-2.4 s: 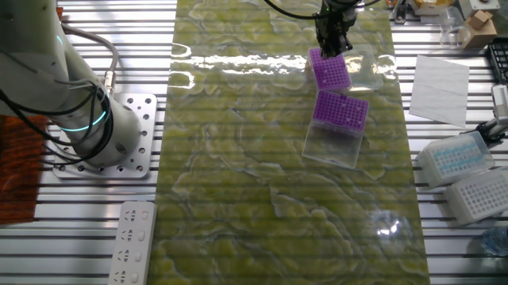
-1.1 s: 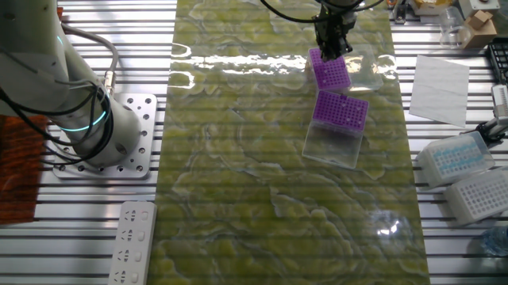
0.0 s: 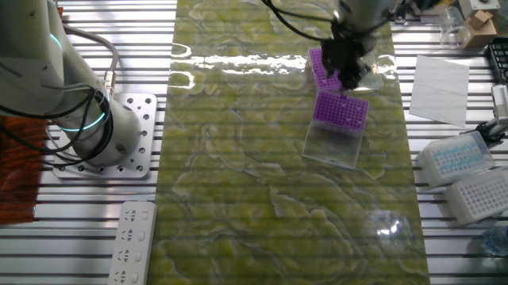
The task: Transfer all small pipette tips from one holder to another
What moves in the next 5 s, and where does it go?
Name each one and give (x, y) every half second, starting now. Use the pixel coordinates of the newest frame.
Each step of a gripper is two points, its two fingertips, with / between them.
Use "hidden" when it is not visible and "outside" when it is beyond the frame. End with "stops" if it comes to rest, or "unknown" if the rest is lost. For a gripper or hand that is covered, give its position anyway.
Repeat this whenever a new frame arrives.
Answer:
small clear pipette tip: (341, 108) (341, 108) (341, 108) (341, 106) (343, 103) (344, 88) (342, 66) (334, 54) (330, 52) stops
gripper: (330, 78)/(340, 89) (338, 93)/(349, 103) (340, 101)/(346, 106) (341, 103)/(346, 108) (344, 104)/(344, 105) (345, 85)/(346, 86) (344, 61)/(345, 62) (334, 50)/(334, 51) (332, 50)/(333, 50) stops

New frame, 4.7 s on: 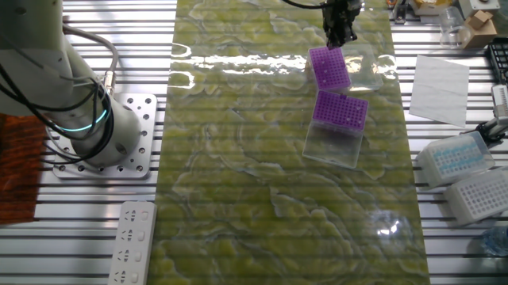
gripper: (330, 48)/(330, 49) (329, 48)/(329, 49) (328, 49)/(329, 49) (329, 51)/(329, 52) (326, 49)/(333, 60) (331, 70)/(342, 80) (346, 95)/(359, 105) (354, 101)/(366, 111) (355, 105)/(361, 110) (354, 107)/(361, 112) (358, 106)/(359, 106)

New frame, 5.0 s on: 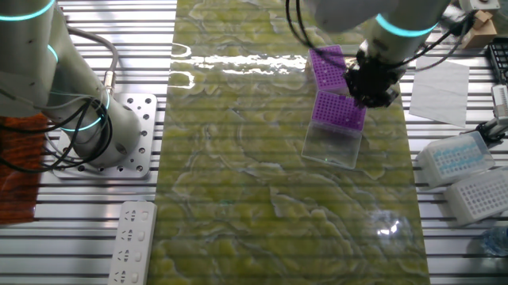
small clear pipette tip: (356, 108) (358, 92) (345, 81) (340, 77) (340, 77) (339, 77) (338, 78) (337, 79) (337, 80) (337, 80) hidden
gripper: (358, 105)/(359, 106) (358, 88)/(359, 89) (345, 76)/(346, 76) (343, 73)/(344, 74) (341, 74)/(342, 75) (341, 75)/(341, 75) (340, 76)/(341, 77) (340, 77)/(340, 78) (337, 76)/(345, 83) (337, 96)/(350, 105) (339, 106)/(353, 115)

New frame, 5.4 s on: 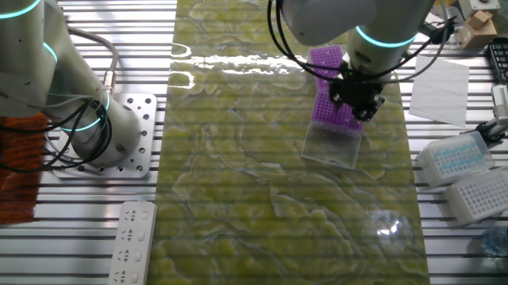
small clear pipette tip: (346, 122) (346, 122) (346, 122) (347, 121) (348, 116) (349, 97) (341, 75) (337, 64) (338, 67) stops
gripper: (339, 111)/(353, 120) (339, 117)/(353, 125) (343, 119)/(350, 123) (347, 121)/(348, 122) (349, 116)/(350, 116) (347, 94)/(348, 95) (342, 69)/(343, 69) (339, 63)/(340, 63) stops

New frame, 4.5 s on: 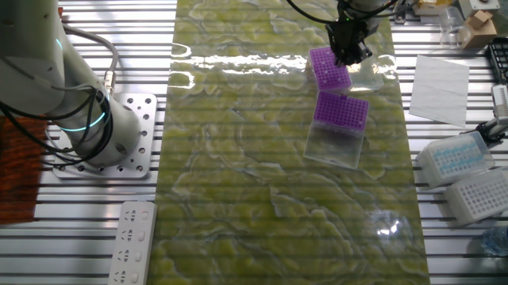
gripper: (338, 66)/(339, 66) (338, 66)/(338, 67) (337, 67)/(338, 67) (337, 69)/(346, 77) (347, 90)/(359, 100) (355, 104)/(369, 113) (356, 114)/(366, 120) (356, 117)/(364, 122) (356, 118)/(363, 122) (353, 116)/(366, 123) (353, 115)/(367, 124)

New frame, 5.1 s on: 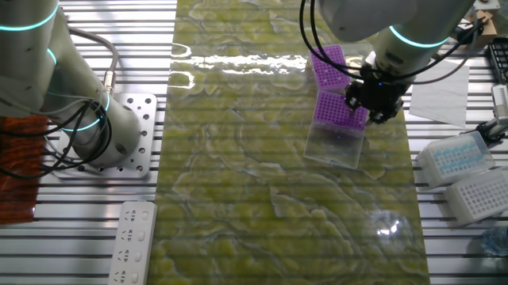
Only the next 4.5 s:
small clear pipette tip: (358, 123) (358, 123) (358, 122) (359, 121) (358, 118) (356, 107) (350, 86) (333, 65) (332, 58) (332, 58)
gripper: (352, 115)/(367, 124) (355, 119)/(363, 123) (356, 122)/(363, 126) (358, 124)/(361, 126) (357, 120)/(358, 121) (354, 113)/(355, 113) (346, 89)/(347, 89) (335, 64)/(335, 65) (332, 56)/(333, 57) (333, 55)/(333, 56)

